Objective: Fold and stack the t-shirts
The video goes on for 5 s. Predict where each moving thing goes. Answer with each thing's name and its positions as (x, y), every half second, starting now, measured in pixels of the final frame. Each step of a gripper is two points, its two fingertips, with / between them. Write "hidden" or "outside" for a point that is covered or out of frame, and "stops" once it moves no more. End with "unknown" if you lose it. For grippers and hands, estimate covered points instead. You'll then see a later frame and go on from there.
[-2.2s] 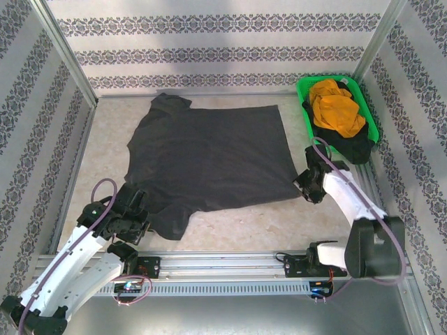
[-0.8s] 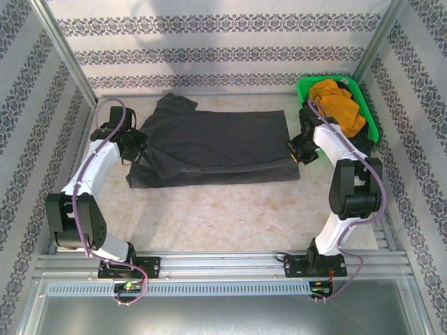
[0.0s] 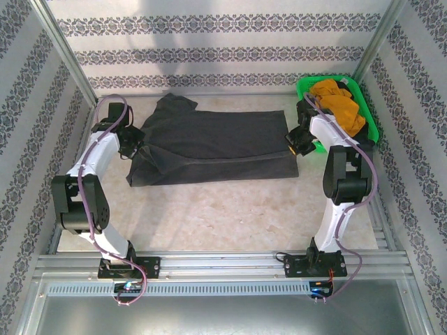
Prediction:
dark grey t-shirt: (210, 144) (210, 143) (210, 143) (210, 143) (210, 143) (210, 145) (212, 155) (213, 161) stops
robot's left gripper: (139, 146)/(139, 145) (145, 140)/(150, 132) (133, 170)/(138, 161) (133, 188)/(138, 178) (133, 182)/(136, 176) (127, 178)/(127, 178) (126, 191)/(126, 191) (120, 199)/(127, 192) (150, 183)/(157, 171) (164, 183)/(167, 176) (167, 170)/(168, 170)
robot's right gripper: (295, 151)/(295, 151) (288, 142)/(294, 148) (291, 155)/(301, 165) (290, 167)/(298, 176) (290, 171)/(294, 174) (294, 173)/(295, 174) (299, 186)/(299, 187) (298, 194)/(305, 199) (247, 163)/(257, 168) (233, 164)/(241, 169) (234, 164)/(241, 168)

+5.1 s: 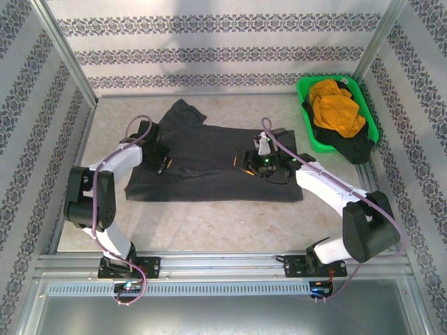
robot's left gripper: (169, 164)/(169, 163) (183, 150)/(183, 150) (187, 151)/(187, 151) (182, 148)/(188, 145) (158, 158)/(158, 158) (160, 152)/(164, 148) (164, 144)/(171, 139) (181, 157)/(186, 155) (189, 157)/(190, 157) (172, 154)/(178, 151) (155, 182)/(158, 179)
robot's right gripper: (235, 164)/(242, 168) (236, 160)/(243, 164) (236, 162)/(242, 166) (236, 164)/(242, 168) (237, 168)/(243, 172) (238, 167)/(244, 171) (237, 163)/(242, 167) (235, 160)/(240, 163) (235, 160)/(240, 163) (263, 166)/(266, 169) (278, 189)/(282, 192)

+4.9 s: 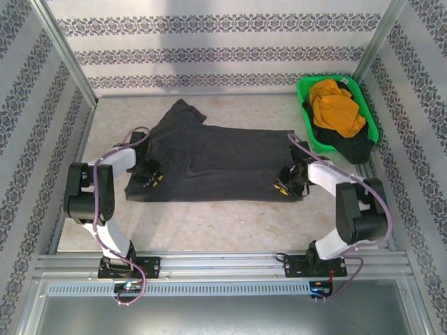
dark grey t-shirt: (212, 161) (204, 175) (198, 185) (196, 188) stops
robot's left gripper: (156, 183)/(159, 180) (145, 193)/(147, 190) (136, 212)/(137, 209) (131, 163)/(137, 155) (154, 127)/(166, 119) (157, 120)/(170, 112) (158, 119)/(171, 112) (155, 123)/(166, 118) (162, 126)/(170, 123) (162, 124)/(162, 124) (152, 119)/(152, 119)
robot's right gripper: (277, 186)/(281, 190) (272, 201)/(278, 204) (268, 217)/(274, 220) (265, 168)/(274, 172) (274, 145)/(284, 150) (276, 152)/(283, 155) (278, 153)/(281, 154) (279, 154)/(279, 154) stops

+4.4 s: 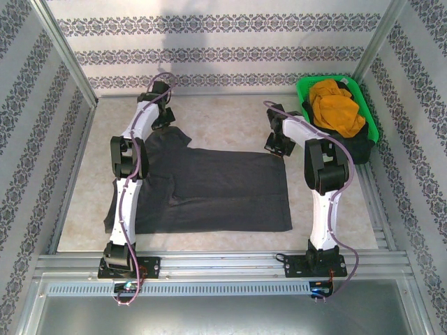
dark grey t-shirt: (196, 188) (197, 189) (197, 190) (197, 193) (198, 201) stops
robot's left gripper: (163, 125)/(163, 125) (155, 120)/(155, 120) (141, 131)/(141, 131) (131, 152)/(131, 151) (124, 191)/(124, 191) (123, 210)/(124, 209) (124, 216)/(124, 216) (124, 220)/(124, 220) (129, 225)/(130, 225) (129, 216)/(139, 203) (140, 187)/(143, 182)
robot's right gripper: (278, 155)/(278, 155) (276, 154)/(276, 154) (279, 149)/(279, 149) (280, 153)/(281, 153) (280, 170)/(281, 170) (283, 176)/(284, 176) (283, 183)/(288, 185) (278, 189)/(280, 190) (279, 196)/(279, 197) (276, 187)/(279, 188) (267, 187)/(267, 188)

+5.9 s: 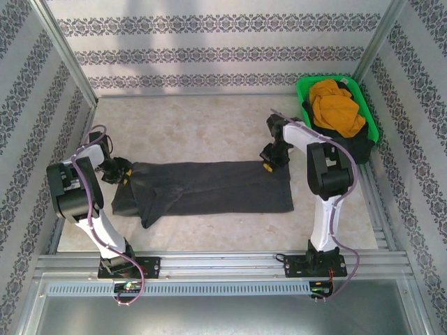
dark grey t-shirt: (201, 189) (204, 165) stops
robot's left gripper: (126, 181)/(129, 176) (129, 162)/(134, 153) (161, 176)/(170, 167) (165, 173)/(169, 170) (174, 173)/(175, 172) (187, 186)/(189, 184) (188, 185)/(192, 179) (167, 178)/(170, 175) (178, 192)/(181, 189) (182, 181)/(190, 176) (187, 189)/(192, 187)
robot's right gripper: (269, 169)/(270, 170) (261, 137)/(266, 141) (237, 145)/(244, 149) (235, 154)/(243, 159) (235, 154)/(243, 158) (240, 160)/(247, 164) stops

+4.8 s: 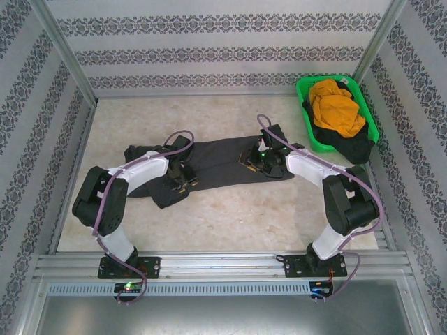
robot's left gripper: (185, 188)/(193, 184) (192, 186)/(192, 186) (196, 186)/(202, 183) (149, 173)/(157, 166) (141, 179)/(149, 173) (148, 178)/(148, 178) (147, 171)/(147, 171) (146, 181)/(150, 178) (141, 183)/(149, 176) (147, 184)/(152, 180) (147, 183)/(151, 179)
robot's right gripper: (242, 161)/(248, 166) (243, 162)/(249, 166) (244, 161)/(250, 166) (225, 155)/(232, 159) (217, 151)/(224, 156) (218, 151)/(225, 155) (233, 148)/(239, 154) stops

